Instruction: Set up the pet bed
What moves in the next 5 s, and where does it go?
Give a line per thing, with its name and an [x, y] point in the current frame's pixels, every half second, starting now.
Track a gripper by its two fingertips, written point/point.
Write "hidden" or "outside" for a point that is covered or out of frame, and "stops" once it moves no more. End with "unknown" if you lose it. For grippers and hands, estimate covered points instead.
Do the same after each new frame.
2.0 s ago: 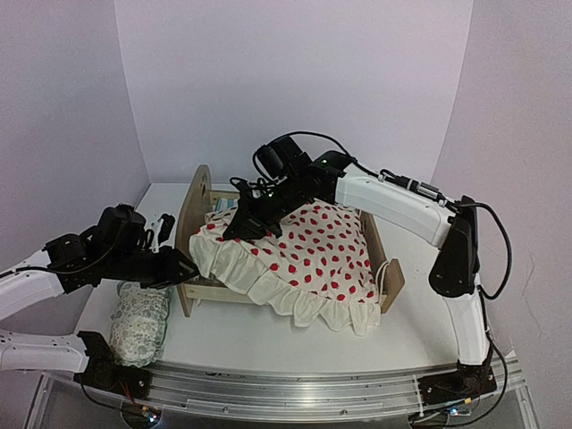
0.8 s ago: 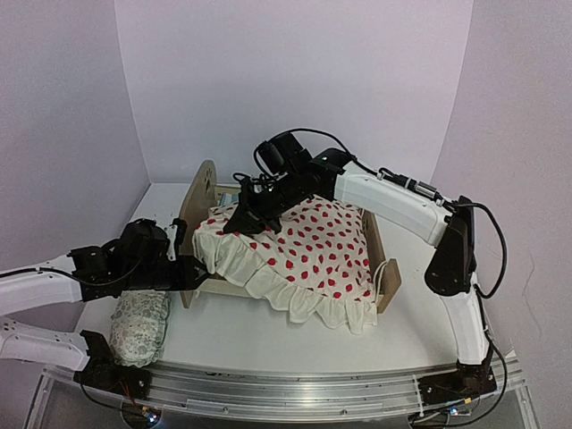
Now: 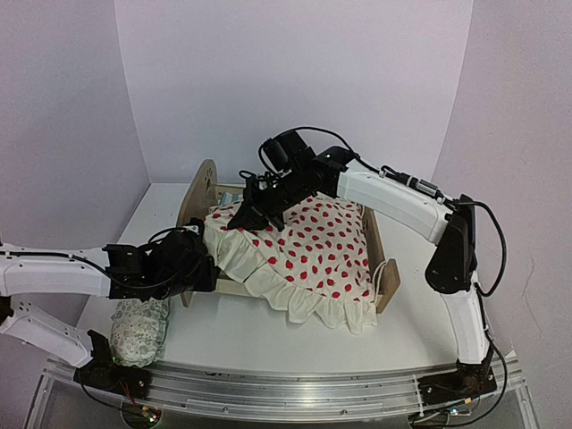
robot's left gripper: [205, 269]/[218, 269] [202, 261]/[215, 260] [200, 265]/[215, 263] [211, 259]/[213, 259] [218, 251]/[219, 251] [212, 263]/[212, 263] [205, 264]/[222, 263] [208, 256]/[224, 254] [211, 253]/[225, 251] [206, 252]/[218, 250] [214, 248]/[214, 248]
robot's right gripper: [230, 228]/[231, 229] [230, 229]/[231, 229] [230, 229]/[230, 230] [230, 230]/[230, 230] [232, 227]/[233, 227] [233, 227]/[233, 227] [235, 225]/[235, 225] [236, 224]/[236, 224] stops

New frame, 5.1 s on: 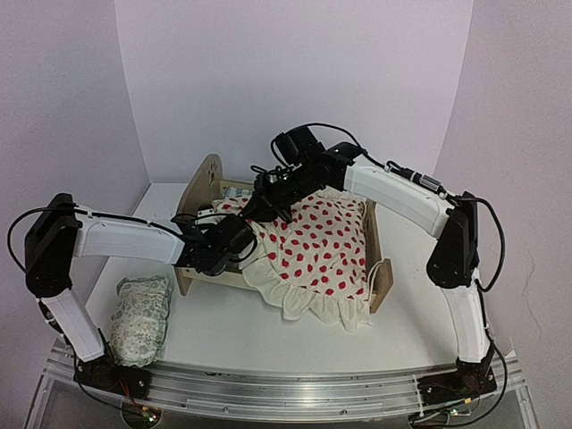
strawberry-print ruffled cushion with ties: [299, 248] [297, 248] [296, 249] [293, 250] [292, 251] [292, 251] [292, 251] [287, 253] stops
robot's left gripper: [215, 248]/[215, 248] [215, 248]/[215, 248] [197, 254]/[197, 254] [188, 257]/[188, 257] [183, 260]/[184, 260] [187, 253]/[189, 253] [183, 255]/[188, 256] [165, 267]/[182, 267] [162, 248]/[183, 246] [167, 211]/[195, 212] [177, 208]/[202, 218]
robot's right gripper: [239, 221]/[239, 221] [240, 224]/[240, 224] [238, 222]/[238, 222] [234, 229]/[234, 229] [233, 231]/[233, 232] [234, 232]/[234, 232] [234, 232]/[234, 232] [228, 241]/[229, 241] [207, 243]/[221, 248] [197, 235]/[219, 239] [209, 219]/[234, 221]

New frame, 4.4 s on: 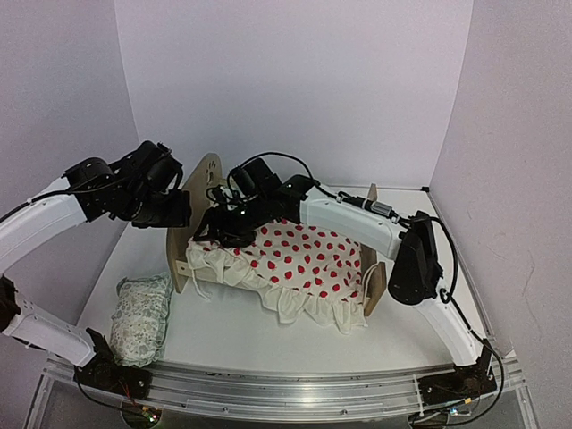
strawberry-print ruffled cushion with ties: [283, 254] [283, 254] [283, 254] [282, 254] [282, 254] [280, 251] [278, 247] [277, 241] [276, 237] stops
robot's left gripper: [162, 215]/[190, 214] [174, 208]/[200, 215] [187, 200]/[209, 215] [159, 204]/[183, 211] [169, 225]/[184, 227] [171, 225]/[175, 226] [176, 219]/[180, 219] stops
robot's right gripper: [197, 238]/[218, 243] [203, 221]/[227, 223] [241, 227]/[266, 226] [235, 265]/[256, 262] [232, 275]/[252, 273] [233, 277]/[254, 275] [239, 330]/[252, 319] [211, 328]/[223, 314] [197, 321]/[210, 306] [189, 304]/[203, 289] [187, 289]/[203, 275]

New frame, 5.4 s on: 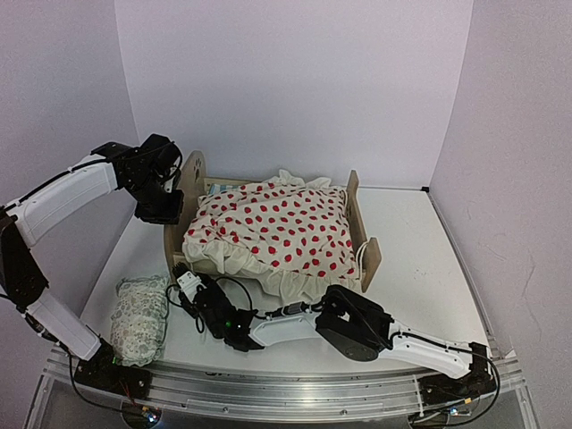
robot's left gripper: [173, 222]/[177, 223] [173, 222]/[177, 223] [172, 227]/[176, 227] [168, 230]/[172, 230] [169, 233]/[179, 232] [174, 239]/[194, 232] [151, 239]/[174, 230] [155, 293]/[169, 283] [177, 303]/[185, 296] [185, 304]/[191, 298] [192, 307]/[197, 301]
robot's right gripper: [185, 283]/[198, 273] [194, 278]/[194, 277] [195, 292]/[195, 292] [194, 299]/[194, 299] [198, 305]/[198, 305] [197, 304]/[198, 304] [205, 314]/[205, 314] [195, 313]/[196, 313] stops

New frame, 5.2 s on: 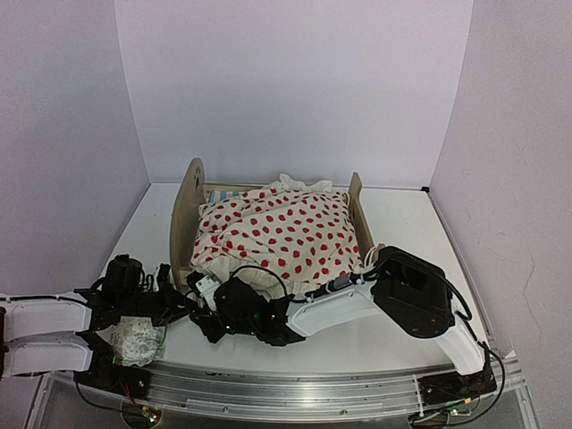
robot's left gripper: [195, 307]/[197, 305] [195, 305]/[195, 305] [193, 307]/[193, 307] [197, 309]/[200, 305] [199, 305]/[204, 299] [185, 285]/[192, 282] [167, 274]/[176, 270] [156, 257]/[166, 253] [153, 259]/[163, 255] [160, 280]/[172, 274] [160, 285]/[172, 278]
robot's right gripper: [192, 316]/[197, 313] [199, 323]/[215, 309] [201, 314]/[218, 300] [205, 313]/[219, 301] [214, 322]/[227, 311] [196, 324]/[210, 311] [198, 321]/[212, 309] [188, 299]/[201, 289] [203, 295]/[216, 287] stops

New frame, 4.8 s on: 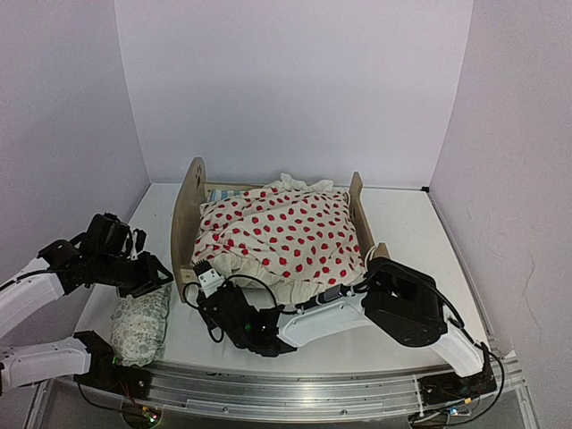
wooden pet bed frame: [277, 235] [277, 235] [277, 235] [277, 235] [277, 235] [277, 235] [278, 235] [281, 233] [285, 231] stops
robot's left gripper: [160, 284]/[172, 278] [160, 286]/[172, 279] [162, 293]/[173, 286] [166, 299]/[176, 291] [173, 310]/[184, 303] [173, 310]/[184, 304] [177, 306]/[188, 300] [183, 312]/[194, 308] [193, 309]/[204, 306] [195, 308]/[204, 305] [201, 309]/[208, 306]
robot's right gripper: [203, 291]/[217, 282] [203, 290]/[208, 287] [206, 291]/[206, 291] [207, 286]/[207, 286] [216, 297]/[217, 297] [236, 331]/[236, 331] [215, 323]/[228, 314] [232, 318]/[247, 308] [240, 309]/[256, 299] stops

